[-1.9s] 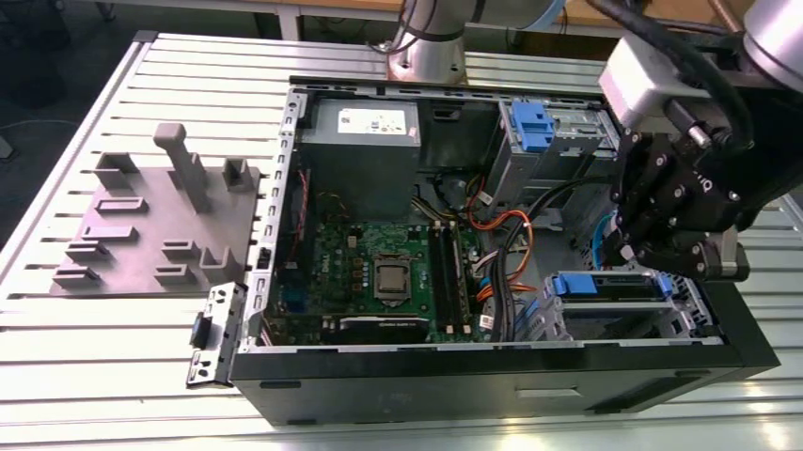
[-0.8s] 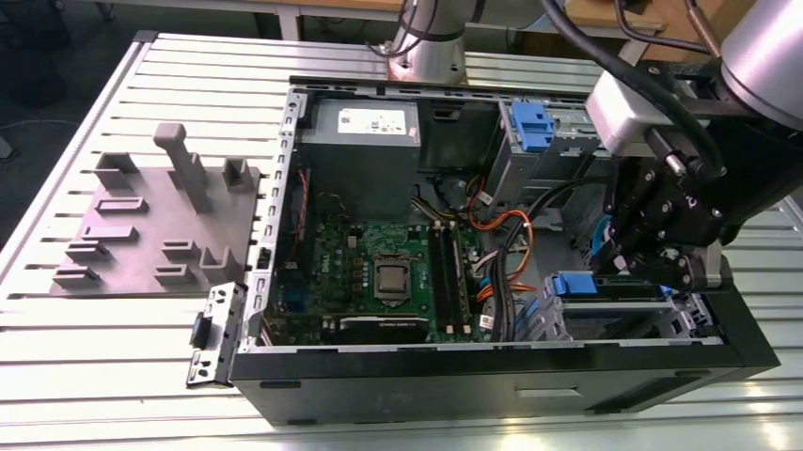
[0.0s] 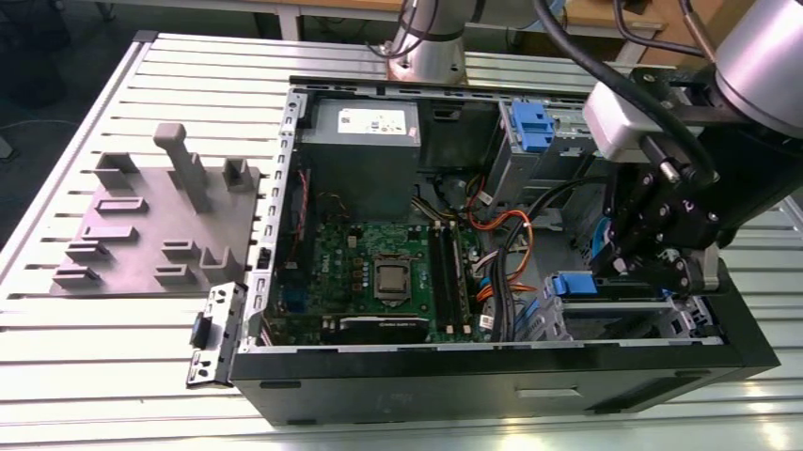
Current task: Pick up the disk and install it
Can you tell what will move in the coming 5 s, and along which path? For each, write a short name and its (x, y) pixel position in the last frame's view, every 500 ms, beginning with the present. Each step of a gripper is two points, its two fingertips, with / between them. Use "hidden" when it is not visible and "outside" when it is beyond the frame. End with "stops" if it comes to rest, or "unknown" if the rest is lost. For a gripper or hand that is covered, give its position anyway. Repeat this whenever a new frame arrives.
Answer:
gripper: (602, 271)/(603, 271) (597, 275)/(598, 276) (595, 277)/(596, 278) (595, 278)/(595, 279) (594, 279)/(594, 280) (593, 279)/(594, 280) (593, 280)/(593, 281) (590, 283)/(590, 284) stops

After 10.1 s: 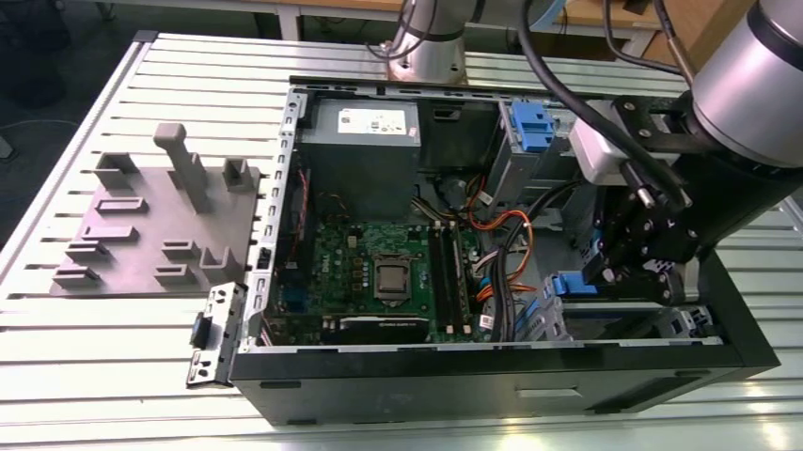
gripper: (594, 279)/(594, 280) (595, 277)/(596, 278) (596, 277)/(596, 277) (596, 277)/(596, 277) (601, 277)/(601, 278) (615, 277)/(615, 278) (627, 277)/(628, 278) (635, 277)/(636, 278) (640, 273)/(640, 274) (645, 269)/(646, 269) (656, 264)/(657, 264)

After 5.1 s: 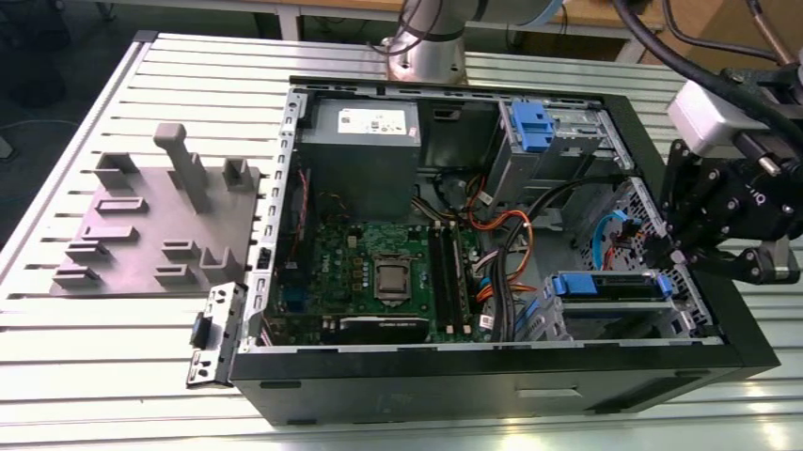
gripper: (658, 263)/(658, 263) (663, 255)/(664, 256) (658, 242)/(658, 243) (656, 235)/(656, 235) (654, 236)/(654, 236) (654, 236)/(654, 237) (653, 231)/(659, 243) (651, 228)/(661, 247) stops

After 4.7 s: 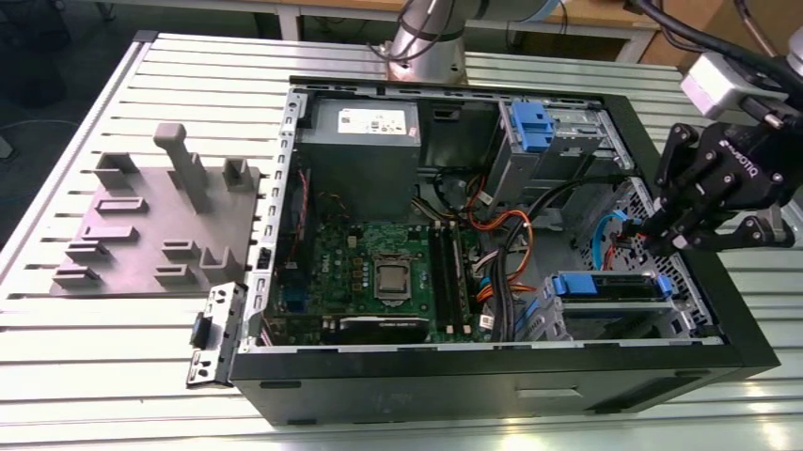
gripper: (651, 235)/(661, 254) (651, 232)/(661, 250) (653, 231)/(663, 249) (655, 236)/(660, 244) (656, 237)/(659, 243) (650, 238)/(653, 244) (650, 244)/(653, 249) (647, 247)/(650, 253) (647, 254)/(650, 259) (649, 259)/(652, 265) (651, 261)/(654, 267)

